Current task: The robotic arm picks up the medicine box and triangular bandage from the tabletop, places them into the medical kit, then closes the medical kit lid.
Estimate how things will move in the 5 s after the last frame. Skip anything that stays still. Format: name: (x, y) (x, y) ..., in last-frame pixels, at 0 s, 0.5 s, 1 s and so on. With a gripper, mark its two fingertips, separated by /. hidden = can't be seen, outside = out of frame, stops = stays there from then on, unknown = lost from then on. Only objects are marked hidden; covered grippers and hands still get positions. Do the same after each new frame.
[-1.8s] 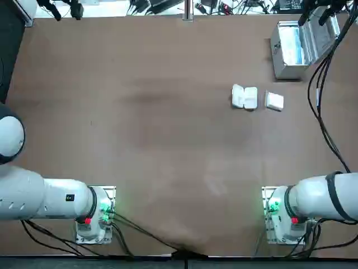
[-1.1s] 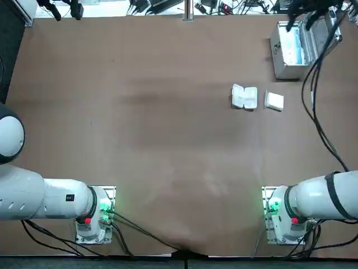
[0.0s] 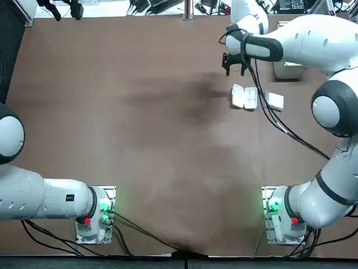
white folded bandage packet: (244, 97) (244, 97) (244, 97) (245, 95) (250, 86) (260, 73) (282, 53) (305, 42) (306, 43) (307, 45) (305, 48)
right gripper: (228, 75)/(242, 75) (227, 86)/(239, 86) (228, 91)/(238, 91) (232, 91)/(237, 91) (240, 77)/(244, 77) (252, 61)/(255, 61) (273, 43)/(277, 42) (292, 35)/(295, 35) (291, 41)/(294, 40) (291, 44)/(295, 44) (291, 47)/(294, 46)

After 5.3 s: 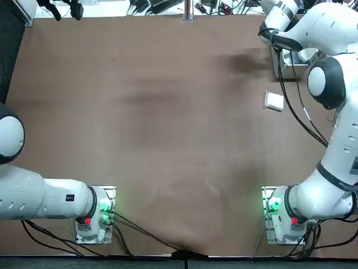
right gripper: (290, 48)/(294, 48) (289, 49)/(294, 48) (287, 50)/(295, 49) (283, 50)/(294, 49) (284, 47)/(295, 46) (288, 42)/(300, 41) (287, 43)/(299, 42) (274, 56)/(288, 53) (263, 72)/(276, 69) (259, 85)/(270, 84) (260, 91)/(270, 89)

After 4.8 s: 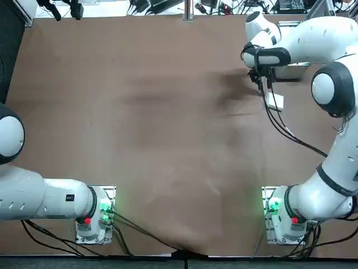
small white medicine box: (274, 101) (274, 101) (274, 101) (272, 92) (272, 65) (283, 43) (287, 34) (291, 25) (293, 21) (291, 29) (291, 31)
right gripper: (260, 89)/(270, 88) (261, 92)/(271, 91) (264, 93)/(269, 92) (266, 84)/(269, 83) (270, 57)/(273, 56) (278, 35)/(282, 34) (286, 27)/(289, 26) (294, 19)/(297, 18) (296, 16)/(300, 16) (302, 21)/(305, 20) (302, 22)/(305, 21)

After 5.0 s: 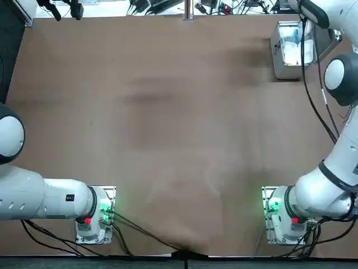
silver medical kit lid: (323, 31) (323, 31) (323, 31) (323, 31) (323, 31) (323, 31) (323, 31) (323, 31) (323, 31) (317, 30) (301, 34)
right gripper: (302, 22)/(305, 21) (301, 22)/(304, 22) (300, 23)/(304, 23) (299, 24)/(305, 23) (296, 24)/(309, 23) (296, 17)/(311, 16) (316, 8)/(331, 8) (337, 13)/(349, 10) (341, 23)/(351, 21) (331, 23)/(340, 19) (312, 15)/(324, 11)

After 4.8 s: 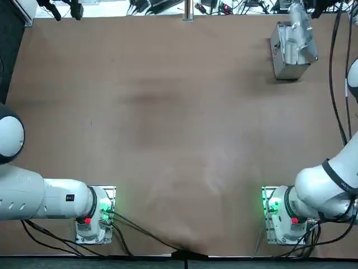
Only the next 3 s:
silver medical kit lid: (303, 31) (296, 39) stops
right gripper: (314, 17)/(324, 12) (307, 10)/(323, 8) (307, 10)/(324, 9) (307, 11)/(324, 9) (304, 15)/(322, 14) (300, 19)/(320, 20) (298, 22)/(318, 22)

